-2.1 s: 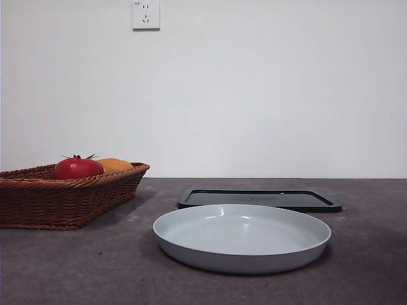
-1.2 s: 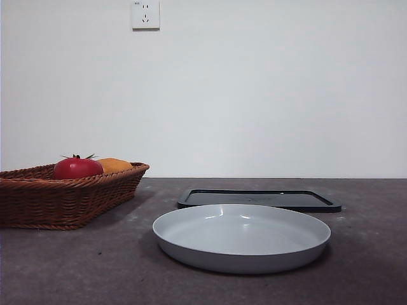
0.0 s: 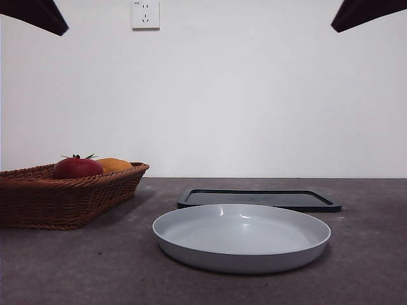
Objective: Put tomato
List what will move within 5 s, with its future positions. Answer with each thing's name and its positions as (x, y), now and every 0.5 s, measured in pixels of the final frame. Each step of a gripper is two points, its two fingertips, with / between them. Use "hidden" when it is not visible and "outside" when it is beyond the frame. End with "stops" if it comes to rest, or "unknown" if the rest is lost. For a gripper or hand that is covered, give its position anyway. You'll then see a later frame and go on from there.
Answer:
red tomato: (78, 177) (78, 177) (78, 177) (78, 177) (77, 177) (75, 165) (95, 127) (171, 114) (224, 157) (231, 190) (231, 207)
left gripper: (62, 34)/(67, 29) (43, 55)/(94, 5) (38, 68)/(93, 22) (48, 119)/(103, 110) (51, 170)/(103, 165) (55, 176)/(107, 173) (85, 144)/(128, 140) (169, 146)/(209, 130) (220, 191)/(267, 178) (226, 219)/(274, 215) (219, 224)/(285, 222)
right gripper: (332, 25)/(337, 31) (310, 8)/(355, 44) (305, 4)/(359, 48) (305, 4)/(359, 48) (304, 3)/(356, 45) (301, 0)/(352, 39) (301, 0)/(352, 39) (301, 0)/(352, 39) (302, 0)/(352, 40) (303, 0)/(354, 42) (303, 0)/(355, 43)

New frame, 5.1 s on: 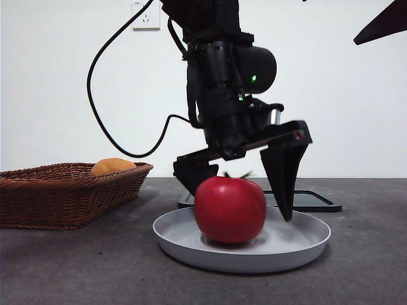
red tomato: (230, 210) (228, 209) (231, 210) (230, 211) (230, 212) (230, 211) (232, 210) (224, 168) (242, 159) (253, 178) (250, 182)
left gripper: (215, 222)/(288, 220) (192, 133)/(248, 122) (81, 10)/(125, 19) (0, 48)/(14, 5) outside outside outside outside outside outside outside
right gripper: (303, 0)/(355, 43) (303, 0)/(355, 43) (305, 2)/(357, 45) (309, 9)/(363, 53) (290, 27)/(346, 70) (224, 117)/(284, 141) (201, 201)/(261, 201) (199, 182)/(249, 180) (222, 170)/(261, 168) (235, 187)/(270, 185) (233, 130)/(275, 132)

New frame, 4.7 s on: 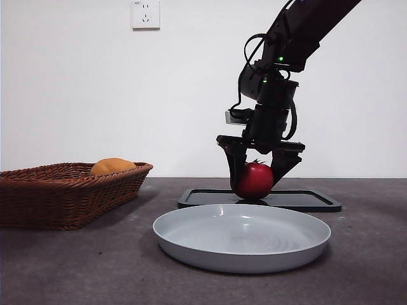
right gripper: (235, 190)/(269, 188) (233, 103)/(277, 107) (256, 36)/(308, 36) outside outside outside outside outside outside outside outside

